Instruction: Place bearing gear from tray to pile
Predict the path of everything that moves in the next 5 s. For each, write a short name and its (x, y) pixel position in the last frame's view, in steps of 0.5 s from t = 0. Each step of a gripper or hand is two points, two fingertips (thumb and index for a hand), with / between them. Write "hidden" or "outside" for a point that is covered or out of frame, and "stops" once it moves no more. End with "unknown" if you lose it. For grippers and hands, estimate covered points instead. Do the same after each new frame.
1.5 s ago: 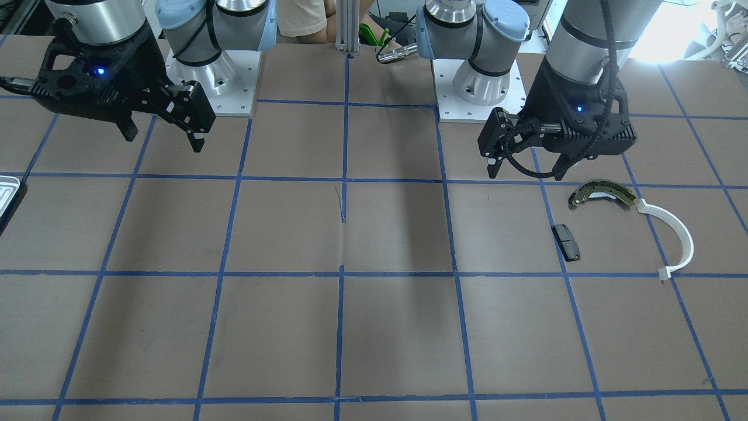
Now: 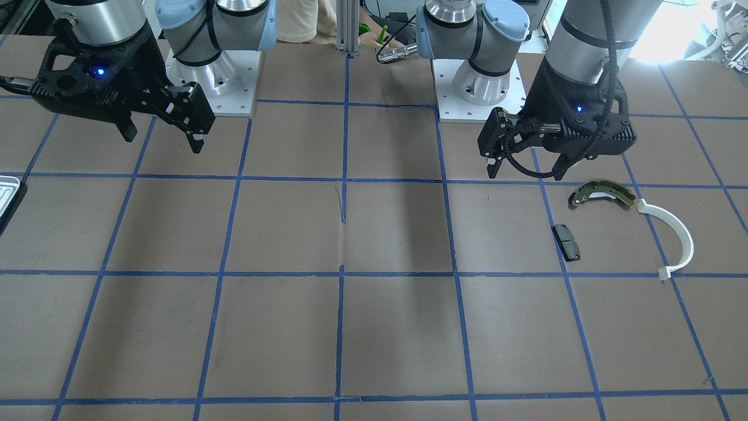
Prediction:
hand on the right: outside outside (372, 26)/(381, 30) (377, 28)/(386, 33) (386, 34)/(395, 38) (395, 39)/(404, 43) (396, 37)/(406, 42) (394, 32)/(405, 38) (391, 24)/(403, 32) (387, 17)/(400, 25) (384, 14)/(398, 25)
robot's right gripper: (197, 148)/(135, 138) (197, 149)/(135, 138) (196, 149)/(135, 138) (196, 149)/(135, 138) (184, 149)/(120, 142) (52, 142)/outside outside outside outside outside outside

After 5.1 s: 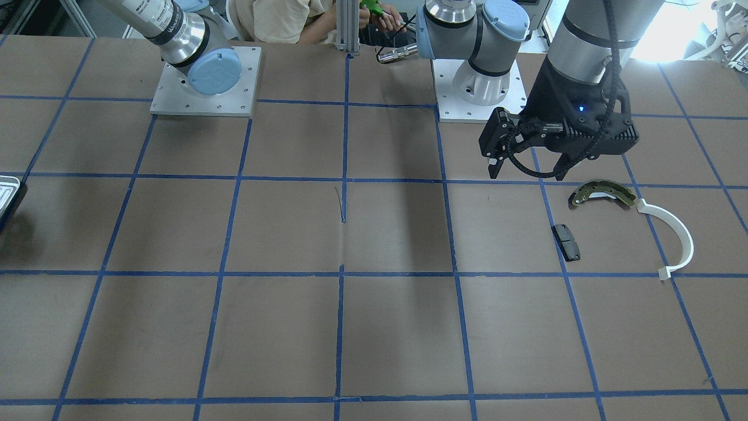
robot's right gripper: outside outside outside outside outside outside outside (49, 210)/(35, 222) (194, 226)/(179, 234) (321, 254)/(307, 257) (363, 256)/(350, 258)

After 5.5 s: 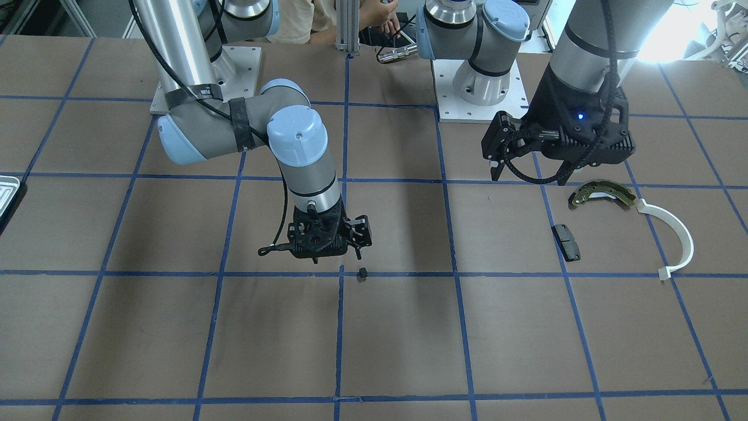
robot's left gripper: (555, 181)/(495, 177) (513, 199)/(457, 196) (438, 239)/(388, 245) (396, 263)/(354, 273) (382, 269)/(346, 278) (371, 276)/(351, 280) (367, 272)/(361, 273) (422, 270)/(416, 270) (521, 267)/(515, 267) (617, 261)/(611, 260) (628, 257)/(621, 255)
robot's right gripper: (354, 256)/(318, 259) (250, 230)/(200, 239) (70, 193)/(11, 200) outside outside outside outside outside outside outside outside

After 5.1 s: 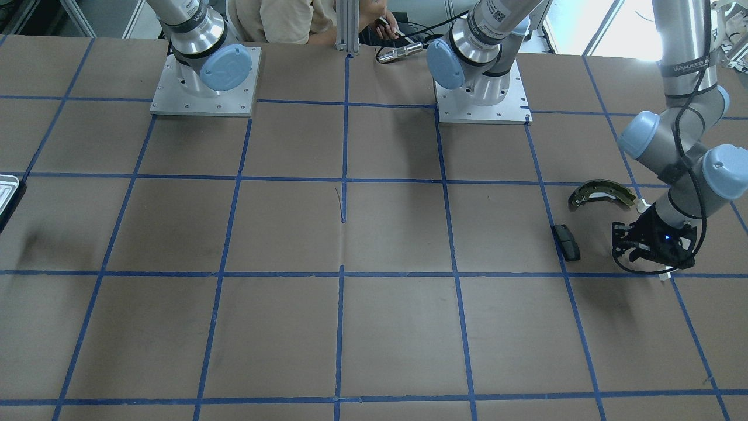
robot's left gripper: (628, 258)/(618, 255) (632, 259)/(594, 248) (599, 257)/(560, 246) (558, 255)/(519, 246) (549, 258)/(506, 249) (562, 265)/(517, 256) (523, 251)/(478, 247) (441, 234)/(399, 239) (398, 233)/(359, 238) (388, 247)/(349, 250) (385, 250)/(349, 253)
robot's right gripper: outside (64, 178)/(50, 179) (216, 196)/(204, 195) (313, 210)/(302, 209) (358, 228)/(348, 225) (368, 240)/(341, 234) (301, 224)/(251, 220) (174, 180)/(106, 176) (157, 171)/(85, 163) (215, 189)/(151, 183) (201, 181)/(136, 178)

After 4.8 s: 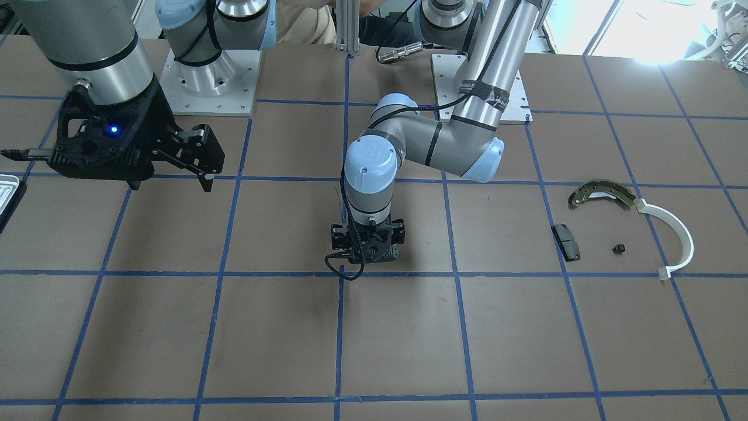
robot's left gripper: (387, 250)/(349, 253) (383, 249)/(351, 252) (377, 249)/(353, 251) (370, 252)/(360, 253) (400, 261)/(389, 262) (489, 267)/(477, 267) (583, 257)/(571, 257) (617, 250)/(606, 249) (612, 250)/(596, 248) (632, 246)/(591, 240) (604, 230)/(557, 226)

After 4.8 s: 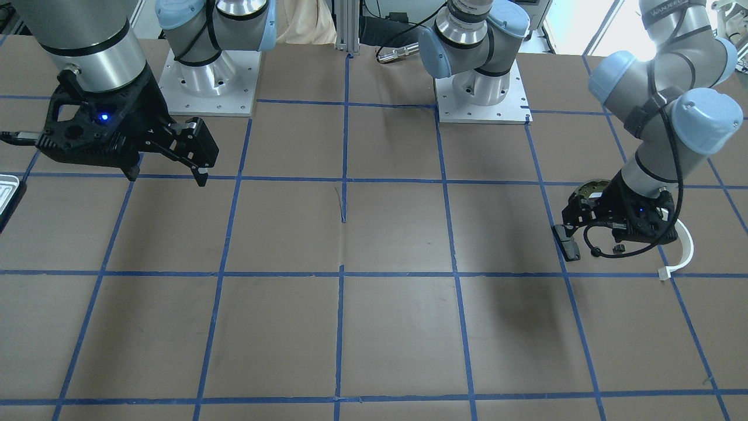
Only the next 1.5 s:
robot's left gripper: (615, 240)/(570, 235) (572, 197)/(521, 197) (536, 155)/(480, 157) (523, 148)/(466, 148)

